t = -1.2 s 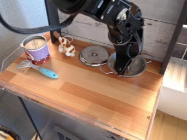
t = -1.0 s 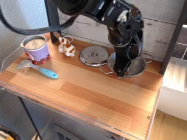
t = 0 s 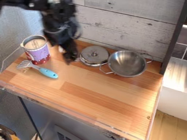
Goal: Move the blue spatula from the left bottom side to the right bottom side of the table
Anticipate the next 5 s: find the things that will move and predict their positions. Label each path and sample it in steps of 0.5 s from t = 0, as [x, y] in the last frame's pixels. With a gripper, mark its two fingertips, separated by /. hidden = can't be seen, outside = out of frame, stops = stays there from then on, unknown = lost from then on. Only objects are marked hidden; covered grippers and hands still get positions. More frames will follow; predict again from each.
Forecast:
spatula with blue handle: [37, 69] [37, 69] [37, 69] [37, 69] [37, 69] [37, 69] [39, 68] [42, 66] [44, 62] [58, 62] [89, 74]
purple and red can: [36, 50] [36, 50] [36, 50] [36, 50] [36, 50] [36, 50] [40, 48] [47, 44] stops
black robot gripper: [68, 64]/[61, 51] [57, 65]/[32, 60] [56, 64]/[31, 70] [56, 65]/[34, 74] [57, 68]/[37, 77] [57, 72]/[41, 79] [57, 74]/[45, 80] [56, 74]/[47, 78] [59, 70]/[50, 75] [73, 70]/[64, 75] [104, 86]/[95, 91]

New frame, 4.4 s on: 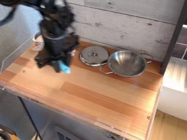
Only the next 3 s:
spatula with blue handle: [52, 59] [83, 71] [106, 84] [115, 95] [117, 101] [118, 98] [118, 98]
black robot gripper: [66, 67]/[58, 72] [98, 83]/[89, 88] [120, 97]/[112, 103] [128, 110]/[121, 115] [130, 116]/[118, 122] [135, 113]/[113, 122] [136, 102]/[111, 110]

